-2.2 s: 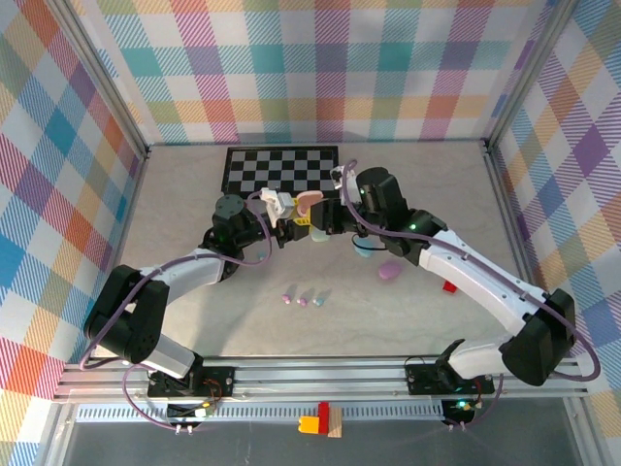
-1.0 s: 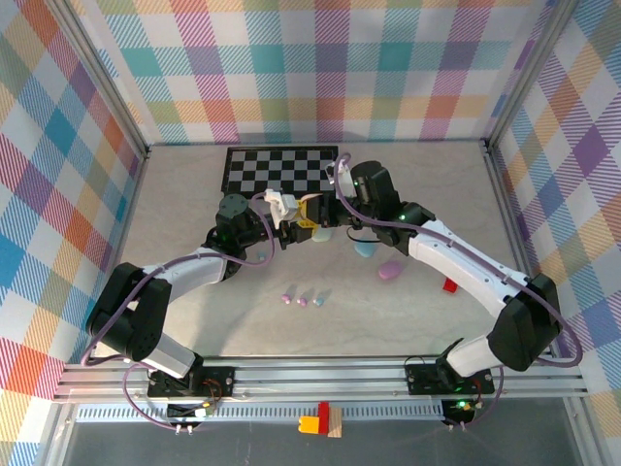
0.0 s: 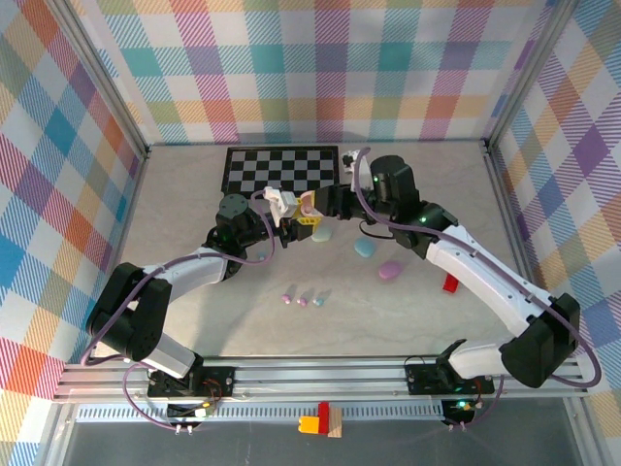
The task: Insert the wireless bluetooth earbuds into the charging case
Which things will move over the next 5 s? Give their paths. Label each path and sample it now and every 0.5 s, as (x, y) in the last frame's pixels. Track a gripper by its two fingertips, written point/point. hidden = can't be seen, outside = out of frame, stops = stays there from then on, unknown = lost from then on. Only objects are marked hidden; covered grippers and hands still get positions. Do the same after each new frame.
pink charging case: (311, 204) (312, 206) (311, 202) (309, 196) (307, 194) (343, 201) (364, 223) (369, 223) hidden hidden hidden
robot's left gripper: (315, 207)/(320, 219) (315, 206)/(320, 219) (312, 204)/(317, 215) (311, 194)/(317, 205) (310, 190)/(318, 204) (297, 201)/(314, 229) (296, 209)/(312, 236) (293, 210)/(311, 235) (273, 203)/(298, 220) (267, 207)/(294, 223) (267, 207)/(294, 223)
robot's right gripper: (313, 195)/(323, 194) (302, 185)/(311, 184) (315, 190)/(330, 192) (308, 190)/(313, 199) (310, 190)/(311, 194) (346, 196)/(350, 200) (364, 218)/(368, 222) (368, 213)/(386, 222) (355, 228)/(377, 221) (353, 247)/(372, 236) (356, 251)/(368, 245)

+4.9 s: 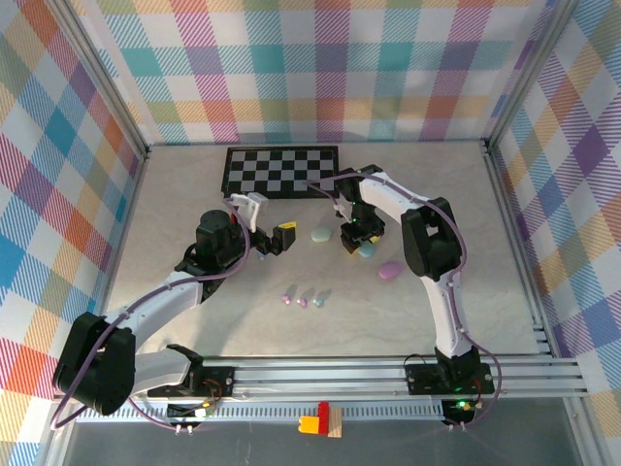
blue charging case: (365, 248) (356, 231) (348, 215) (342, 204) (345, 205) (350, 206) (350, 200) (351, 199) (349, 197) (348, 194) (348, 191)
robot's left gripper: (267, 207)/(294, 223) (268, 208)/(295, 223) (304, 208)/(327, 226) (331, 198)/(349, 214) (344, 201)/(350, 207) (347, 211)/(350, 216) (349, 203)/(350, 206) (350, 205)/(351, 208) (349, 204)/(350, 210) (328, 194)/(340, 222) (330, 184)/(347, 211)
robot's right gripper: (355, 252)/(370, 243) (349, 238)/(360, 235) (346, 200)/(352, 206) (340, 193)/(344, 200) (341, 191)/(347, 203) (356, 198)/(360, 198) (355, 208)/(355, 206) (353, 203)/(353, 202) (353, 198)/(353, 198) (354, 192)/(354, 196) (353, 189)/(353, 195)

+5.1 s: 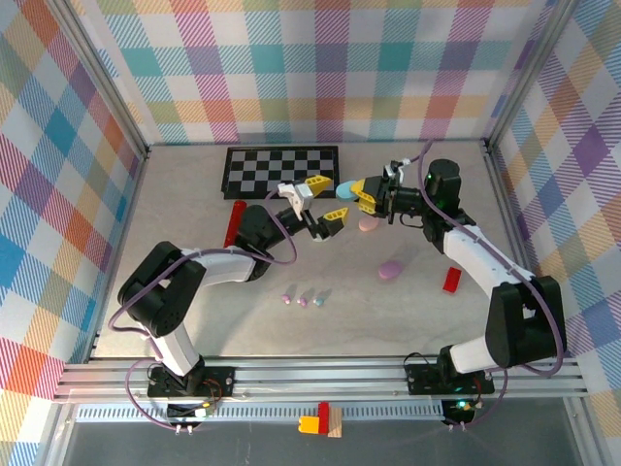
blue charging case: (348, 190) (348, 189) (347, 188) (346, 188) (346, 188) (346, 188) (348, 193) (347, 203) (345, 211) stops
robot's left gripper: (332, 182)/(348, 208) (342, 183)/(352, 200) (344, 184)/(354, 200) (345, 185)/(354, 201) (346, 185)/(355, 200) (347, 187)/(354, 200) (349, 190)/(355, 201) (347, 204)/(351, 215) (347, 211)/(348, 224) (345, 212)/(346, 224) (345, 216)/(345, 229)
robot's right gripper: (353, 190)/(353, 196) (352, 186)/(351, 192) (351, 185)/(351, 191) (350, 187)/(349, 193) (349, 189)/(349, 195) (349, 189)/(349, 195) (349, 185)/(349, 197) (364, 187)/(370, 200) (353, 221)/(367, 199) (349, 219)/(365, 196) (348, 201)/(365, 185)

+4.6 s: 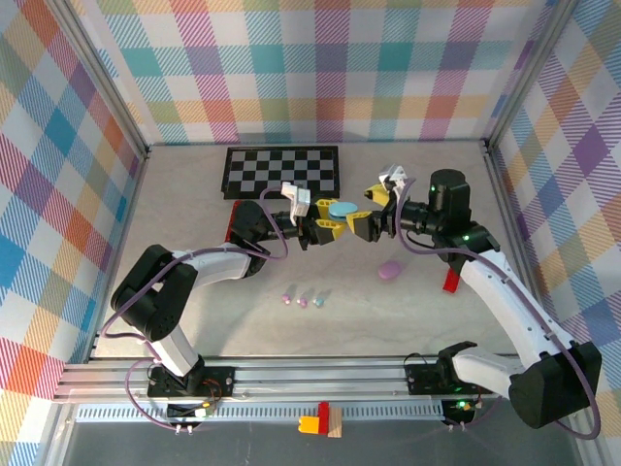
blue charging case: (343, 210) (342, 213) (342, 214) (340, 212) (320, 194) (307, 183) (306, 183) stops
blue earbud: (318, 302) (318, 302) (318, 302) (318, 302) (318, 302) (318, 302) (318, 302) (327, 295) (335, 288) (343, 282) (343, 282)
robot's left gripper: (345, 212)/(346, 224) (345, 217)/(345, 230) (345, 218)/(345, 230) (344, 218)/(344, 230) (322, 199)/(324, 210) (308, 187)/(311, 198) (308, 187)/(310, 198) stops
robot's right gripper: (349, 216)/(365, 194) (348, 198)/(364, 182) (346, 204)/(359, 186) (342, 209)/(355, 189) (358, 214)/(373, 205) (329, 267)/(343, 277) (318, 297)/(326, 305) (316, 299)/(321, 303) (324, 295)/(328, 298) (342, 277)/(350, 281) (338, 277)/(349, 282)

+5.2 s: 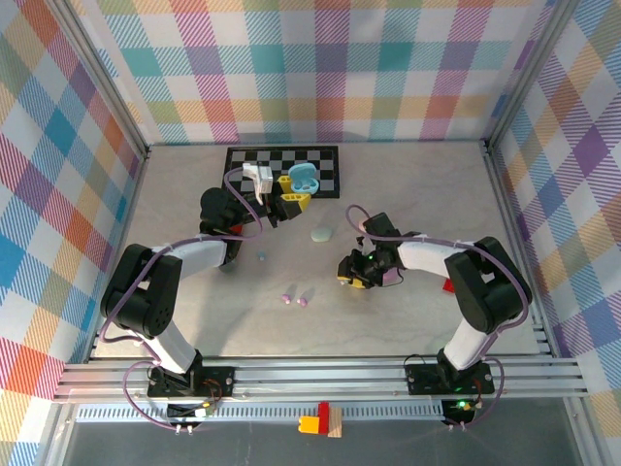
robot's right gripper: (339, 278)/(348, 283) (338, 278)/(345, 283) (336, 274)/(342, 278) (337, 276)/(341, 279) (335, 275)/(341, 278) (336, 269)/(347, 273) (331, 271)/(341, 275) (332, 276)/(338, 278) stops

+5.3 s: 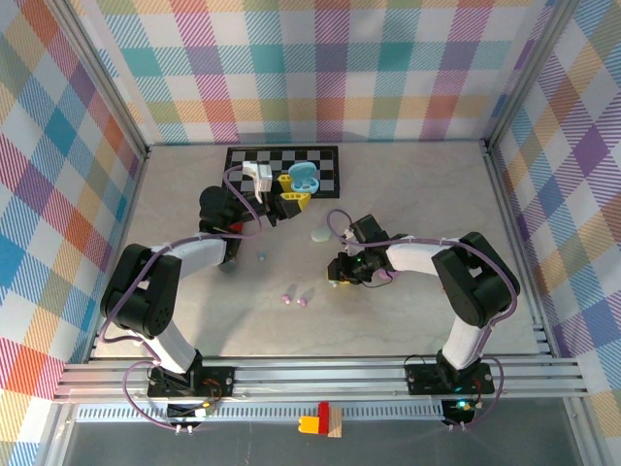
blue charging case: (304, 178) (304, 178) (304, 177) (300, 180) (301, 185) (302, 191) (303, 195) (302, 195) (300, 193) (280, 162) (273, 149)
blue earbud: (334, 283) (333, 285) hidden hidden hidden hidden hidden (304, 203) (301, 201) (286, 170) (279, 157)
robot's left gripper: (306, 182)/(308, 193) (306, 182)/(309, 193) (306, 182)/(308, 193) (302, 185)/(305, 195) (302, 188)/(305, 198) (304, 197)/(306, 208) (305, 201)/(306, 211) (305, 200)/(306, 211) (302, 198)/(304, 208) (283, 167)/(287, 176) (275, 154)/(280, 164)
robot's right gripper: (328, 279)/(334, 280) (328, 281)/(332, 281) (337, 271)/(342, 271) (357, 237)/(363, 238) (355, 229)/(361, 230) (327, 203)/(332, 202) (308, 192)/(313, 190) (305, 197)/(310, 195) (305, 202)/(320, 194) (313, 234)/(329, 232) (269, 253)/(284, 250)

